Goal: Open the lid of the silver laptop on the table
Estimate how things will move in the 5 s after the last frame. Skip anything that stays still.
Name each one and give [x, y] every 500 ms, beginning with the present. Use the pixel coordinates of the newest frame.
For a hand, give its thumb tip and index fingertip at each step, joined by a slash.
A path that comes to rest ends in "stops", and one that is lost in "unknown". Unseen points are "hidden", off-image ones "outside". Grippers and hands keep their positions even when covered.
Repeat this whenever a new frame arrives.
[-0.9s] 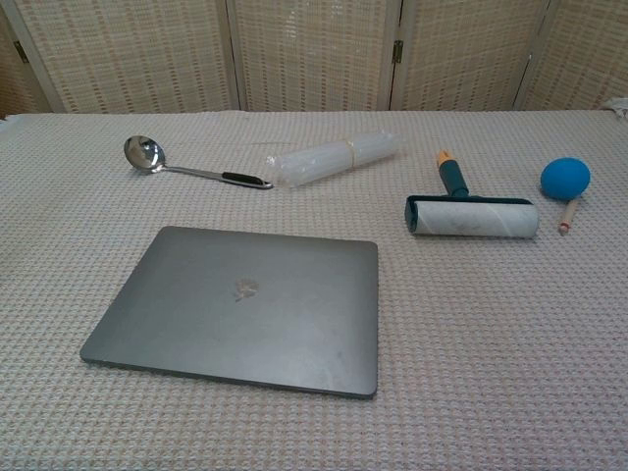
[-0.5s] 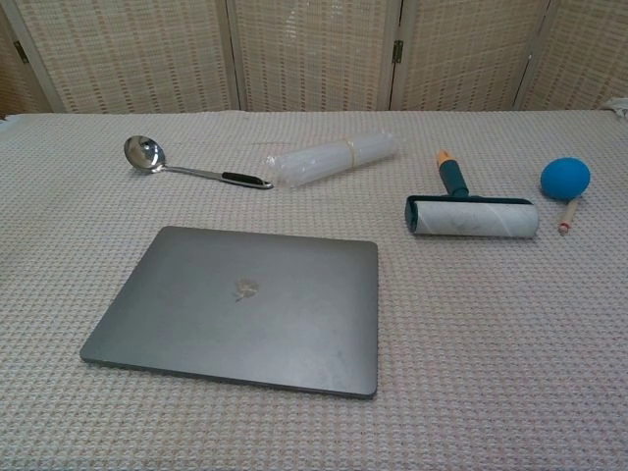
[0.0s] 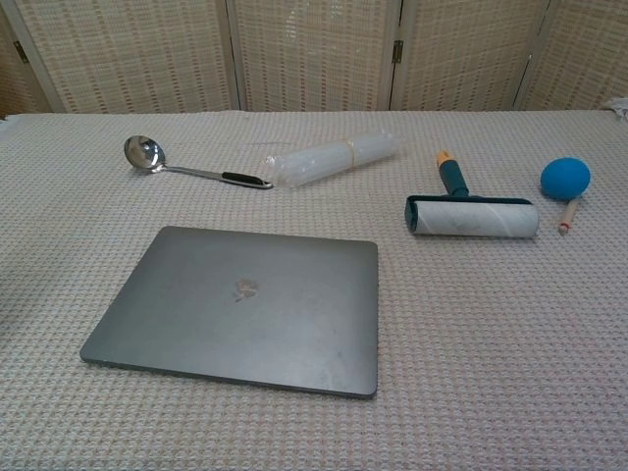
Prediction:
silver laptop: [240, 308] [240, 308] [240, 308] [240, 308] [240, 308] [251, 290] [264, 268] [280, 252] [289, 241] stops
left robot hand: outside [111, 283]/[189, 156] [190, 338]/[281, 226] [212, 381]/[305, 274] [211, 386]/[301, 282] [219, 350]/[292, 269] [237, 287]/[293, 227] [265, 210]/[315, 150] [276, 184]/[323, 121] [280, 186]/[329, 122] [278, 182]/[325, 117]
right robot hand: outside outside outside outside outside outside outside outside [556, 309]/[464, 254] [425, 304]/[358, 276] [403, 309]/[342, 286]

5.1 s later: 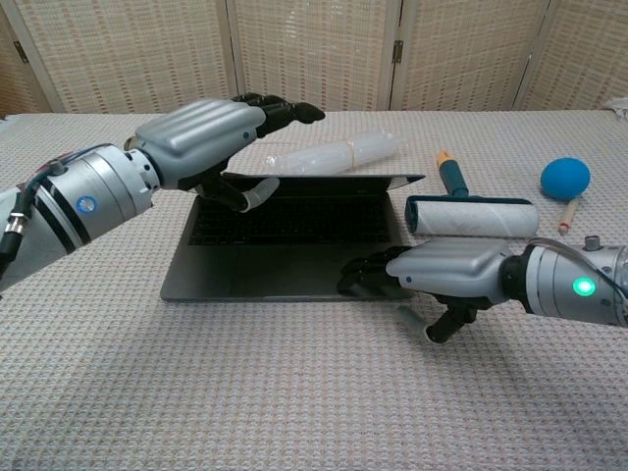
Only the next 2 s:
silver laptop: [290, 237] [284, 210] [284, 179] [283, 173] [287, 173]
left robot hand: [278, 181]/[324, 116] [260, 137]/[294, 68] [210, 88]/[224, 17] [188, 71]/[196, 3] [147, 69]/[128, 0]
right robot hand: [398, 310]/[339, 288] [398, 310]/[337, 287] [395, 308]/[335, 286] [395, 307]/[334, 285] [416, 272]/[355, 239]

